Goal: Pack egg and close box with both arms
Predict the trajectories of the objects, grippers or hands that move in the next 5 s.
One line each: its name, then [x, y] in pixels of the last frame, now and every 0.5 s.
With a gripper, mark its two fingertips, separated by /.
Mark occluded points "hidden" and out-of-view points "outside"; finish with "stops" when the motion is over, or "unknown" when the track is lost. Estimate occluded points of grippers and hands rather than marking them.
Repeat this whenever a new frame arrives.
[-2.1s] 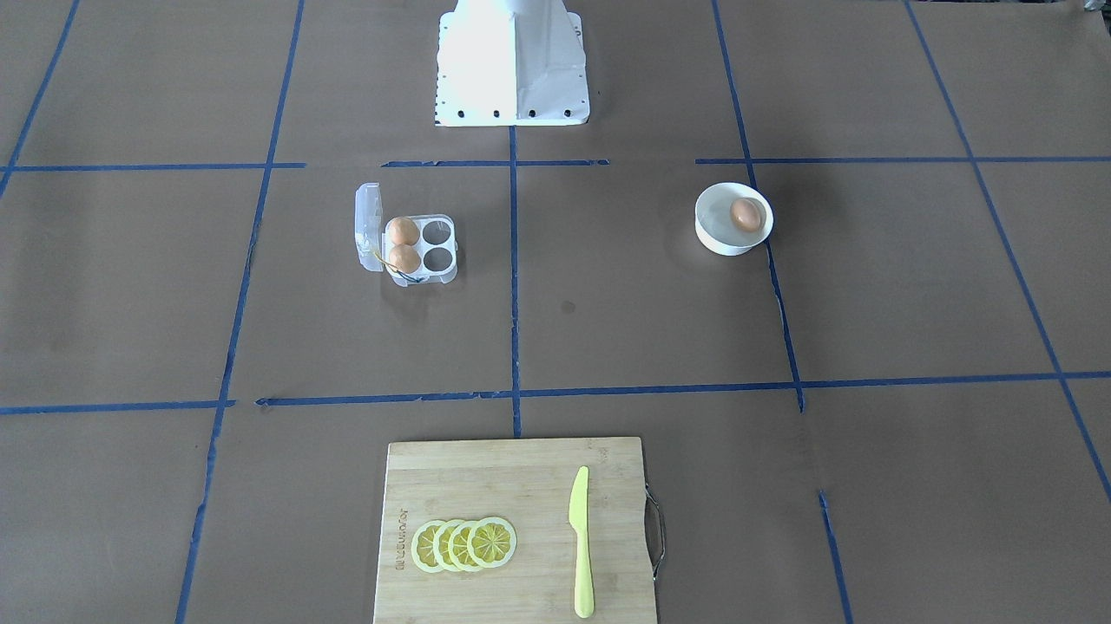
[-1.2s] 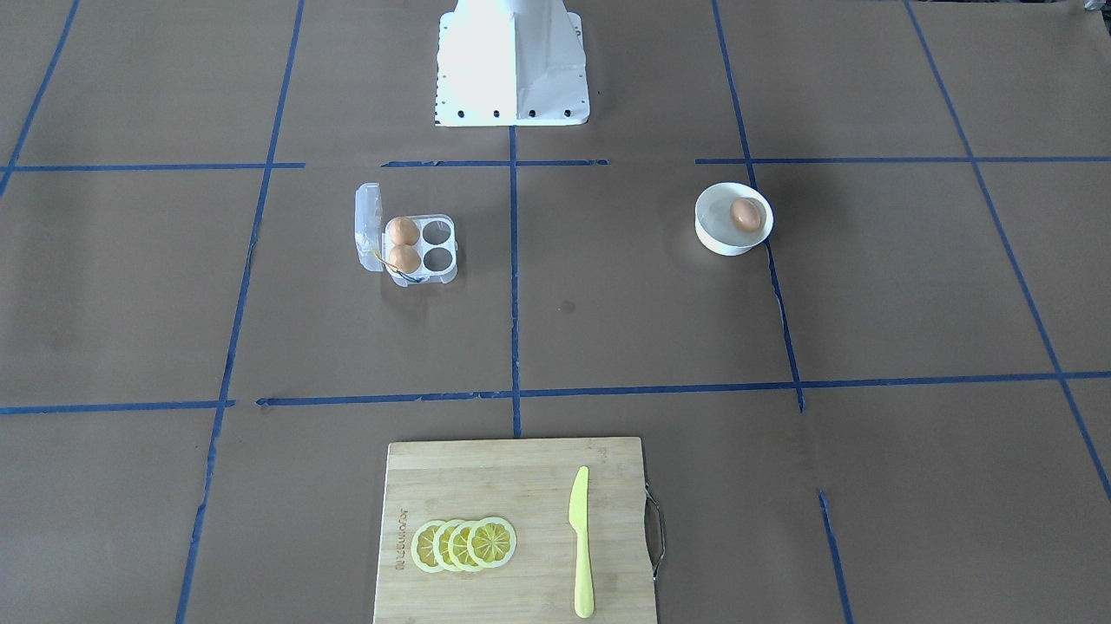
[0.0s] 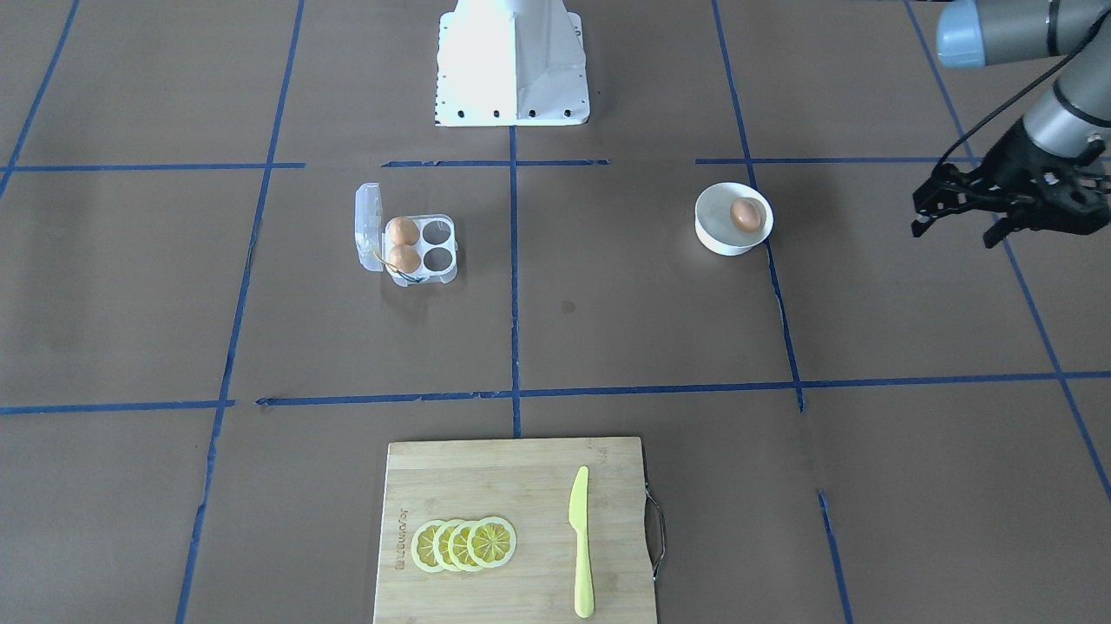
robot's left gripper: [939, 242]/[875, 235] [809, 231]/[750, 236] [782, 223]/[725, 232] [776, 223]/[723, 231] [771, 218]/[718, 226] [765, 211]/[714, 219] [765, 212]/[715, 219] [764, 214]/[717, 221] [762, 215]/[716, 221] [751, 214]/[720, 218] [746, 210]/[718, 214]

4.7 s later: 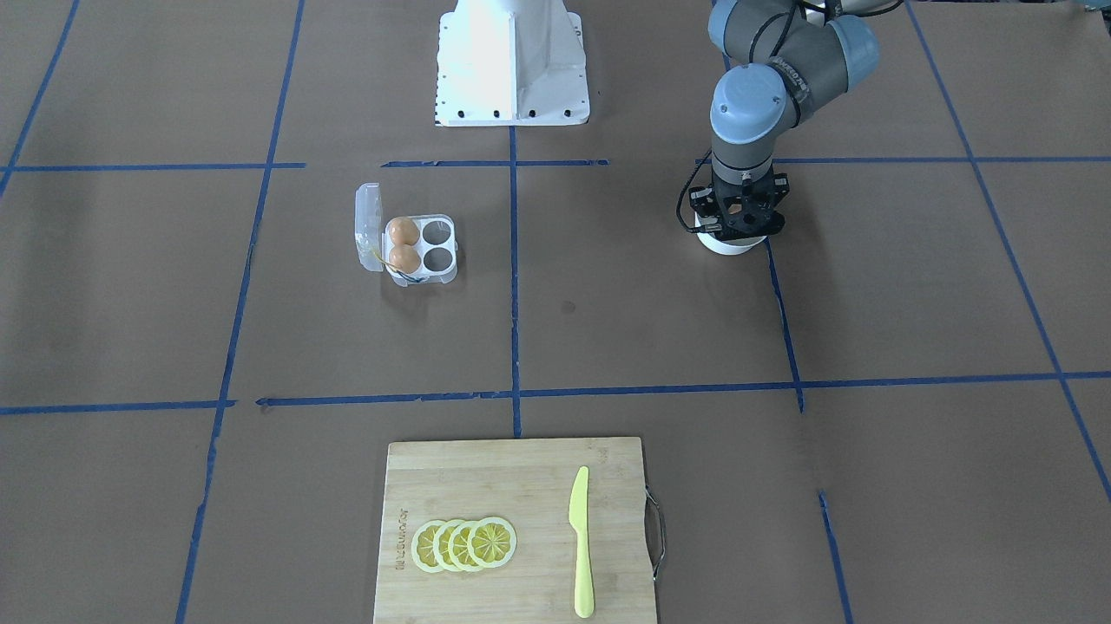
brown egg: hidden hidden hidden [634, 205] [560, 203] [484, 200] [439, 201] [428, 205] [421, 210] [425, 216] [429, 222]
robot's left gripper: [749, 213]/[721, 217] [744, 206]/[715, 210] [740, 195]/[709, 199] [647, 198]/[617, 198] [541, 204]/[513, 190] [480, 212]/[457, 191] [447, 214]/[426, 193] [435, 217]/[414, 196] [436, 222]/[414, 201] [436, 230]/[414, 209] [440, 235]/[413, 210]

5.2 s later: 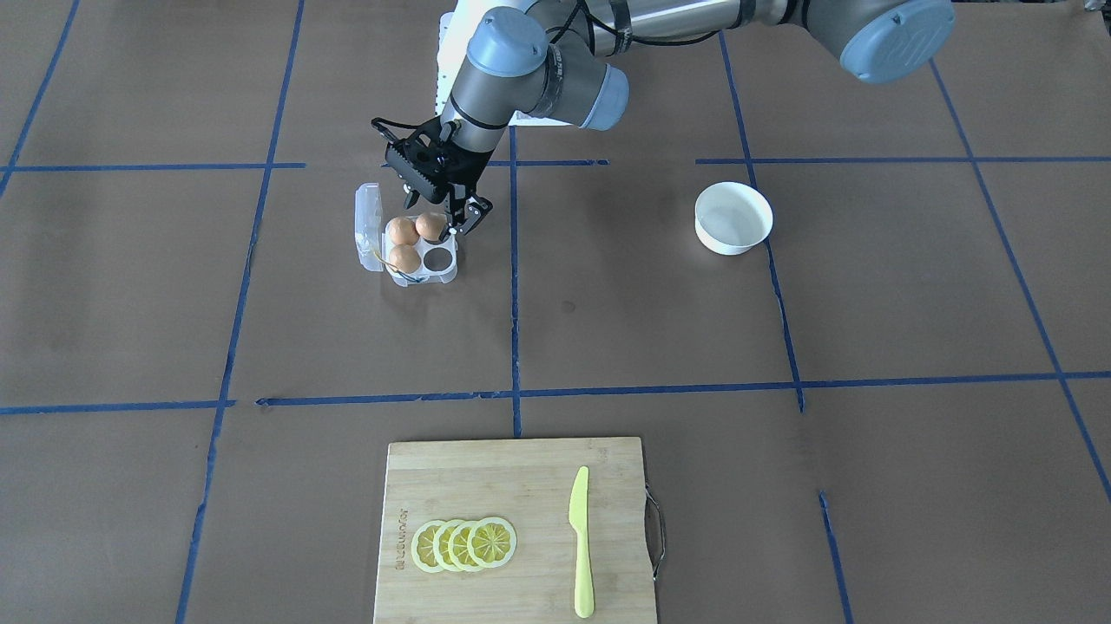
robot's left gripper: [449, 238]/[406, 198] [461, 238]/[413, 197] [582, 267]/[523, 234] [739, 309]/[668, 282] [923, 339]/[840, 307] [956, 344]/[871, 311] [958, 344]/[873, 311] [990, 345]/[902, 313] [1056, 336]/[964, 305] outside/[1085, 285] outside
robot's right gripper: outside outside [30, 245]/outside [188, 261]/[129, 270] [309, 257]/[253, 262] [384, 235]/[330, 241] [434, 217]/[376, 220] [386, 242]/[325, 240] [251, 279]/[183, 278] [41, 292]/outside outside

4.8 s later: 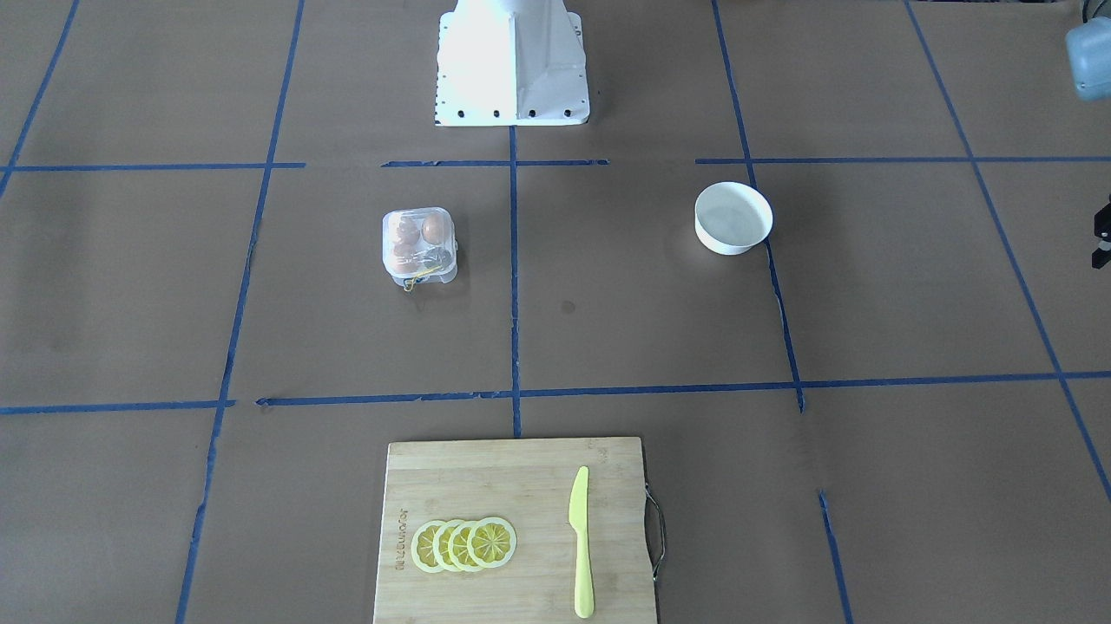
robot's left gripper: outside/[1100, 263] outside outside outside outside outside outside outside outside outside outside

